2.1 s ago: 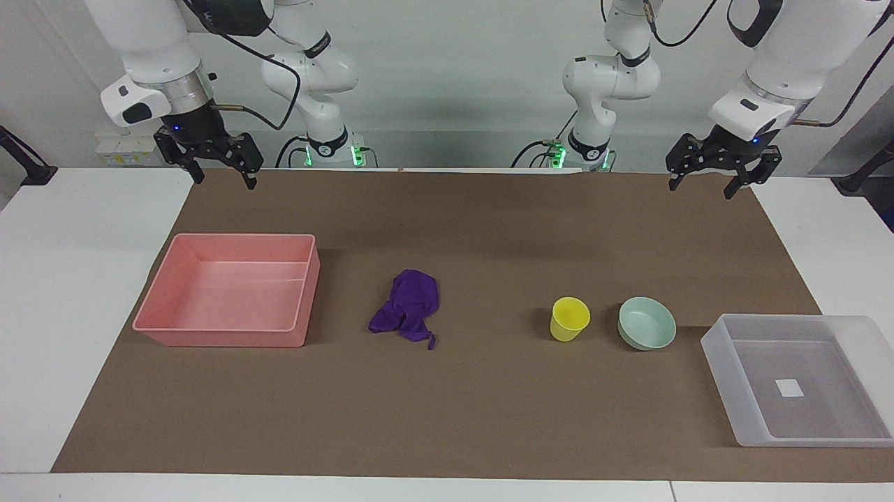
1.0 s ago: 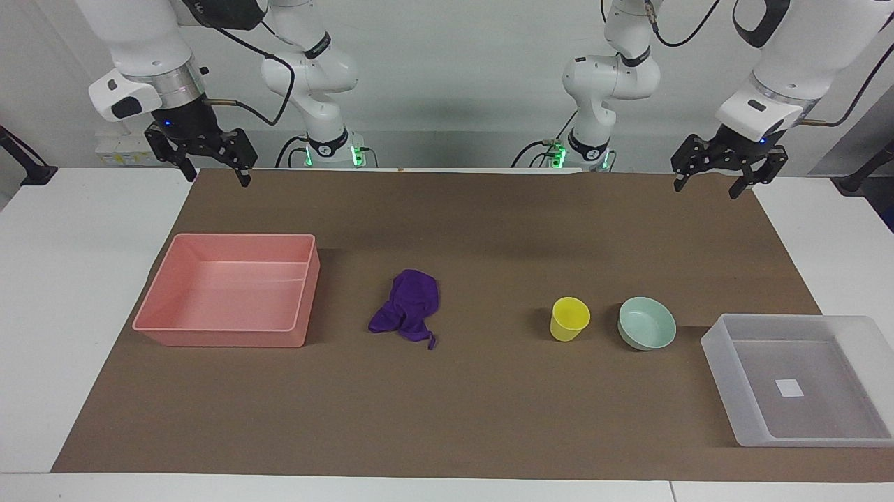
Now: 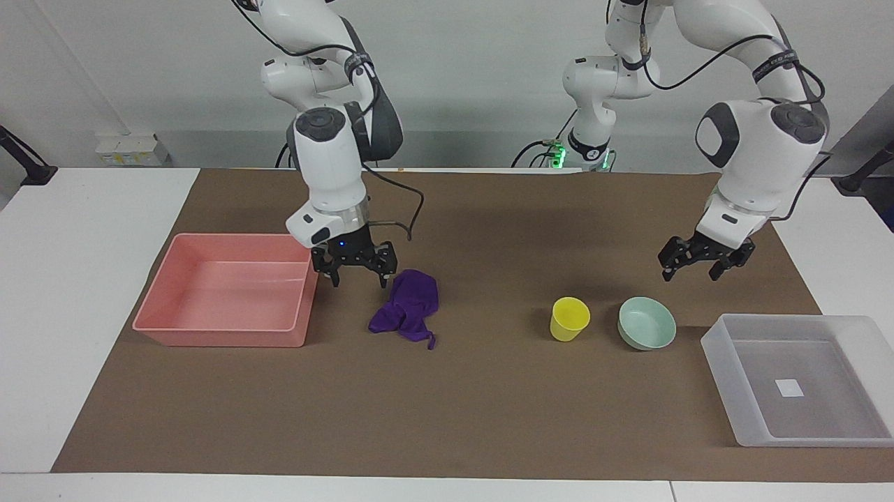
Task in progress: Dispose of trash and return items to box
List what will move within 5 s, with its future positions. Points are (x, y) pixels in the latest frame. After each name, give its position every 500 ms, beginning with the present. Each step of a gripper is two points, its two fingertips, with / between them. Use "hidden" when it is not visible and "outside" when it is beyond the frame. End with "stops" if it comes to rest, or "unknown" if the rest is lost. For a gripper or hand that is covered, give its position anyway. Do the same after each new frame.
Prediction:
purple cloth: (407, 305) (407, 305) (407, 306) (406, 305) (386, 282) (316, 250) (249, 248) (216, 265) (214, 269) (246, 291) (249, 294)
pale green bowl: (647, 323) (647, 323) (644, 324) (640, 324) (691, 325) (777, 342) (806, 367) (793, 386) (790, 388) stops
robot's left gripper: (670, 277)/(714, 276) (653, 308)/(688, 300) (652, 318)/(665, 314) (660, 317)/(660, 316) (723, 308)/(724, 308) (805, 323)/(806, 322) (834, 353)/(835, 353) (813, 372)/(813, 371) (797, 376)/(816, 362) (758, 346)/(799, 335) (654, 304)/(700, 304)
robot's right gripper: (336, 282)/(380, 283) (376, 309)/(415, 308) (386, 315)/(412, 314) (394, 308)/(399, 308) (374, 277)/(380, 277) (312, 236)/(318, 236) (199, 241)/(204, 242) (190, 265)/(195, 266) (218, 286)/(223, 287) (230, 292)/(239, 294) (200, 271)/(238, 279)

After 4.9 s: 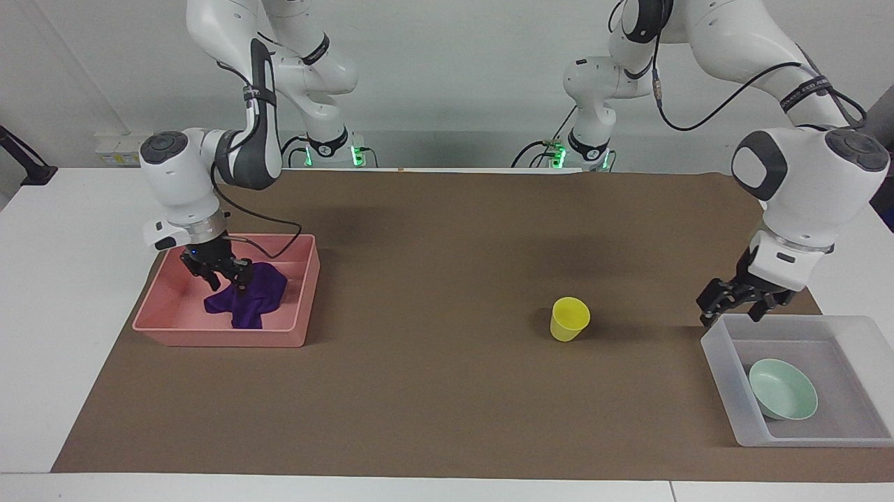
yellow cup: (570, 318) (570, 318) (570, 318) (568, 317) (568, 315) (574, 314) (620, 312) (733, 325) (806, 345) (810, 363) (809, 367)
robot's left gripper: (686, 312)/(732, 309) (603, 304)/(646, 306) (569, 303)/(610, 305) (561, 305)/(598, 307) (570, 310)/(581, 310) (588, 314)/(590, 314) (681, 303)/(684, 303) (773, 315)/(775, 315) (823, 344)/(825, 343) (822, 357)/(824, 357) (812, 366)/(814, 366)
robot's right gripper: (210, 282)/(240, 289) (182, 233)/(225, 241) (153, 173)/(200, 182) (151, 166)/(197, 175) (154, 165)/(201, 174) (163, 167)/(211, 175) (165, 167)/(213, 174) (185, 169)/(234, 175) (187, 172)/(237, 177) stops

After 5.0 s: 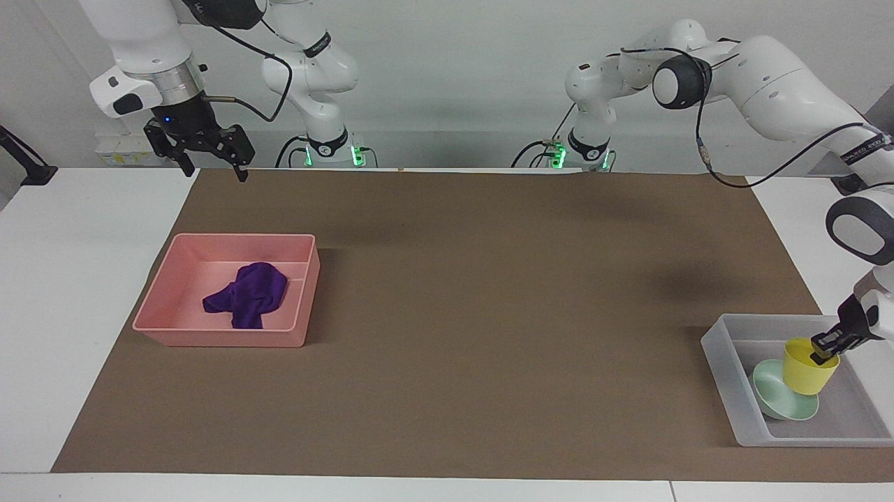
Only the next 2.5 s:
yellow cup: (809, 367) (786, 379) stops
robot's left gripper: (812, 366)/(814, 366) (796, 372)/(804, 367) (798, 369)/(832, 355) (746, 318)/(795, 318) (677, 240)/(728, 247) (680, 205)/(732, 211)

